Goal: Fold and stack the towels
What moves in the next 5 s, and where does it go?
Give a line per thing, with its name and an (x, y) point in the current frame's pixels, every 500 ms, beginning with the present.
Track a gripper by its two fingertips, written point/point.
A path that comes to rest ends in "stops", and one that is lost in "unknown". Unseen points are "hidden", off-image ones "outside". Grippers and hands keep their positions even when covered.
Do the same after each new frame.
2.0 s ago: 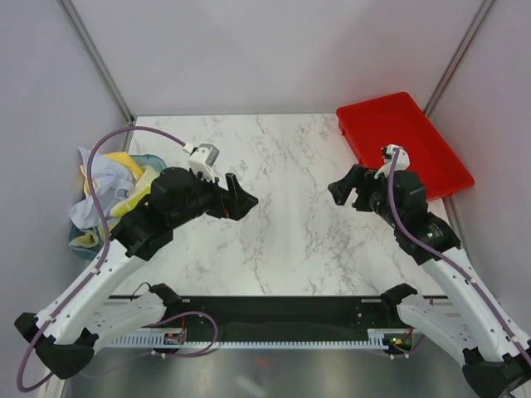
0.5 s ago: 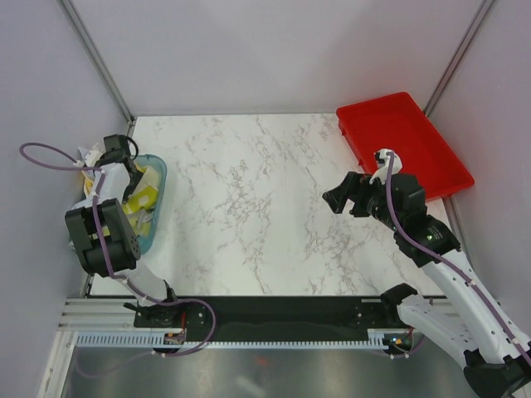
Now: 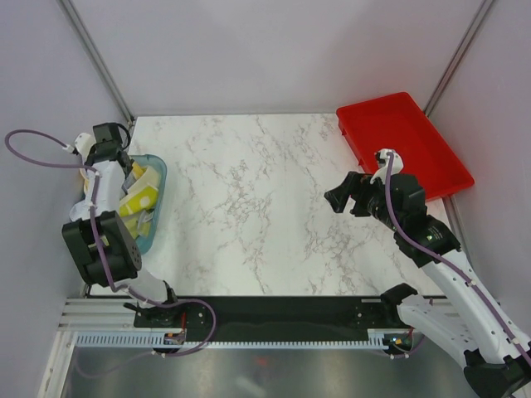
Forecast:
light blue towel: (96, 192) (171, 208) (246, 224) (289, 234) (289, 234) (285, 230) (279, 223) (275, 220) (274, 220) (272, 218) (275, 210)
robot's left gripper: (121, 174)/(121, 174) (199, 90)/(199, 90) (248, 242)/(248, 242) (245, 215)/(260, 212) (266, 203)/(277, 202) (278, 205)/(287, 205) (276, 202)/(276, 202) (260, 183)/(260, 183) (245, 182)/(245, 182) (237, 191)/(237, 191) (235, 187)/(235, 187)
robot's right gripper: (325, 194)/(349, 194) (329, 190)/(353, 192) (333, 202)/(356, 205) (322, 220)/(334, 222) (324, 215)/(335, 222) (327, 212)/(337, 217) (322, 199)/(322, 199) (313, 181)/(321, 181) (293, 181)/(306, 181) (288, 186)/(299, 186) (291, 183)/(291, 183)

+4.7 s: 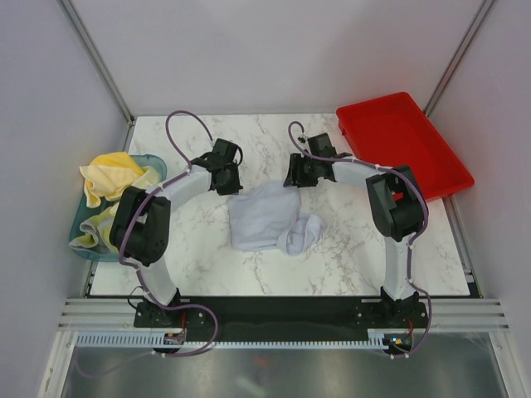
light blue towel: (272, 218) (277, 202) (298, 212) (340, 254) (329, 256) (328, 255) (328, 254) (310, 241) (286, 223) (279, 217) (265, 197)
robot's left gripper: (237, 192)/(237, 192) (230, 169)/(230, 169) (208, 176)/(208, 176) (236, 220)/(246, 219) (253, 224)/(265, 222) (268, 226)/(279, 225) (277, 226)/(277, 226) (265, 207)/(265, 207) (238, 196)/(238, 196) (222, 182)/(222, 182) (234, 128)/(234, 128)
robot's right gripper: (285, 185)/(295, 186) (298, 169)/(298, 169) (348, 194)/(348, 194) (318, 196)/(318, 196) (295, 202)/(295, 202) (308, 198)/(308, 198) (309, 196)/(309, 196) (308, 187)/(308, 187) (323, 194)/(323, 194) (336, 179)/(336, 179) (290, 133)/(290, 133)

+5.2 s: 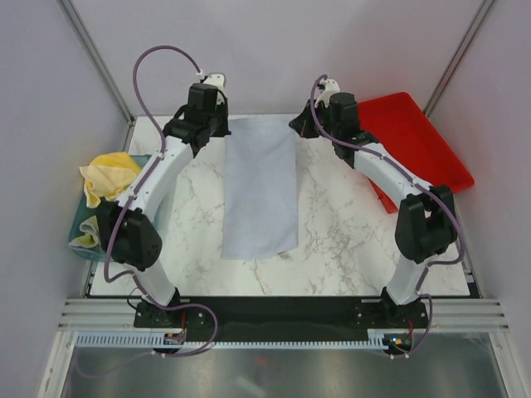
light blue towel: (261, 188) (265, 176) (266, 190) (266, 204) (266, 210) (266, 210) (265, 211) (264, 212) (263, 215) stops
robot's left gripper: (226, 125)/(226, 125) (231, 113)/(231, 113) (229, 142)/(229, 142) (234, 174)/(234, 174) (233, 192)/(233, 192) (230, 201)/(230, 201) (225, 202)/(225, 202) (215, 215)/(227, 216) (218, 196)/(233, 196) (223, 177)/(235, 176) (234, 185)/(243, 184)
robot's right gripper: (291, 123)/(291, 123) (284, 111)/(284, 111) (292, 144)/(292, 144) (295, 172)/(295, 172) (295, 203)/(295, 203) (294, 220)/(294, 220) (289, 228)/(289, 228) (295, 238)/(299, 236) (297, 222)/(302, 220) (303, 200)/(309, 201) (300, 199)/(306, 200)

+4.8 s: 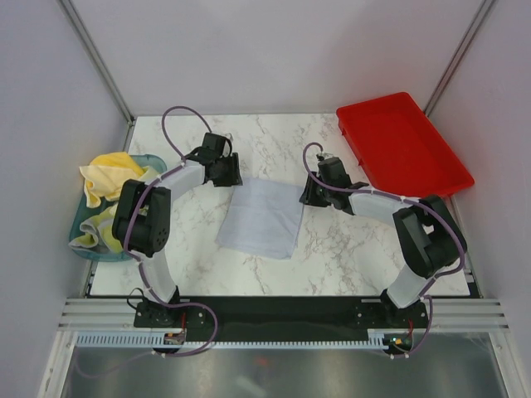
light blue towel: (262, 218) (262, 218) (262, 218) (262, 218) (262, 218) (263, 217) (264, 214) (268, 205) (275, 186) (284, 193) (277, 214)
robot's left gripper: (232, 184)/(241, 183) (238, 183)/(245, 183) (239, 182)/(245, 181) (240, 181)/(245, 181) (239, 182)/(244, 181) (244, 179)/(244, 179) (243, 175)/(243, 175) (243, 166)/(243, 166) (237, 156)/(237, 156) (243, 180)/(243, 180) (238, 188)/(238, 188)
robot's right gripper: (301, 200)/(306, 200) (300, 197)/(304, 198) (300, 194)/(304, 195) (298, 193)/(302, 195) (299, 196)/(303, 198) (301, 195)/(301, 195) (305, 191)/(305, 191) (305, 185)/(305, 185) (308, 171)/(308, 171) (322, 179)/(322, 179) (316, 191)/(316, 191)

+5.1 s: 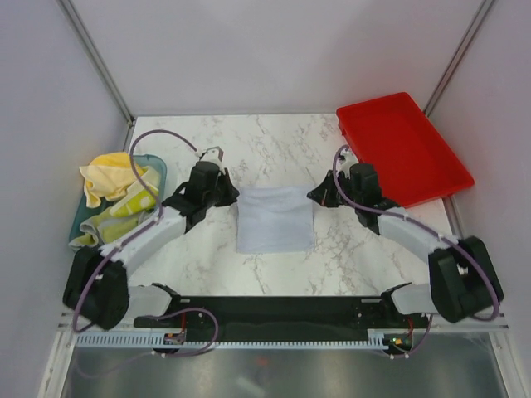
light blue towel: (275, 220) (272, 209) (271, 205) (270, 201) stops
robot's left gripper: (237, 191)/(237, 191) (237, 161)/(242, 160) (238, 167)/(246, 165) (240, 197)/(248, 194) (242, 193)/(248, 191) (239, 227)/(239, 227) (233, 224)/(238, 223) (240, 165)/(243, 164) (240, 172)/(242, 171) (231, 164)/(241, 162) (234, 161)/(242, 161)
robot's right gripper: (308, 194)/(308, 194) (299, 165)/(303, 166) (304, 180)/(308, 180) (303, 224)/(303, 224) (300, 218)/(300, 218) (301, 233)/(301, 233) (303, 234)/(303, 234) (293, 173)/(293, 173) (299, 171)/(299, 171) (300, 167)/(308, 167) (303, 164)/(309, 164)

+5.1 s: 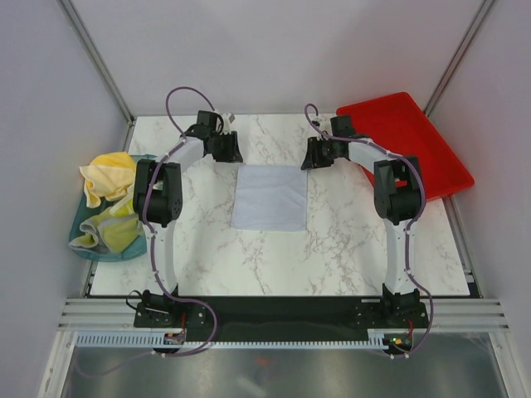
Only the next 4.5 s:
light blue towel: (270, 198) (270, 198) (270, 198) (270, 197) (270, 198) (270, 203) (269, 210) (269, 213) stops
robot's left gripper: (235, 161)/(242, 161) (236, 164)/(243, 164) (238, 166)/(242, 166) (241, 165)/(241, 165) (239, 161)/(239, 161) (236, 173)/(236, 173) (235, 195)/(235, 195) (233, 211)/(233, 211) (226, 222)/(233, 222) (231, 203)/(240, 202)
robot's right gripper: (302, 168)/(308, 168) (302, 169)/(307, 168) (304, 169)/(306, 169) (305, 169)/(305, 169) (307, 166)/(307, 166) (304, 181)/(304, 181) (304, 197)/(304, 197) (306, 217)/(306, 217) (305, 223)/(307, 223) (299, 215)/(302, 215)

